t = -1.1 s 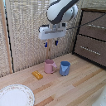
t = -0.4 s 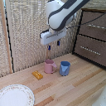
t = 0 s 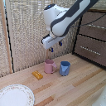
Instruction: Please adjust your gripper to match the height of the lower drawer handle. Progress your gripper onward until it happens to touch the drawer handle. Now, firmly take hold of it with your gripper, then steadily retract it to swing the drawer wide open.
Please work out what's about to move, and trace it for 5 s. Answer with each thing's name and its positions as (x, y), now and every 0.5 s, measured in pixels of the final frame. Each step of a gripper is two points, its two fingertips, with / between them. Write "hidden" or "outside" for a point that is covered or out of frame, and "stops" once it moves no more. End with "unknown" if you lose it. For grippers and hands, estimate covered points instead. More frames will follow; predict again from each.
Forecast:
gripper: (60, 45)/(53, 50) (62, 44)/(55, 50) (64, 43)/(59, 50) (68, 40)/(63, 48) (75, 38)/(71, 46) (81, 39)/(78, 47) (85, 41)/(82, 49) (89, 46)/(86, 54) (93, 46)/(90, 53) (92, 49)/(90, 53) (90, 51)/(90, 52)

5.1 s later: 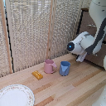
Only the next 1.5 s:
brown fabric drawer with metal handle: (91, 50) (88, 52) (86, 53) (85, 54)
gripper: (90, 51)/(89, 52) (87, 52)/(86, 53) (83, 55)/(82, 56) (83, 53)/(81, 56)

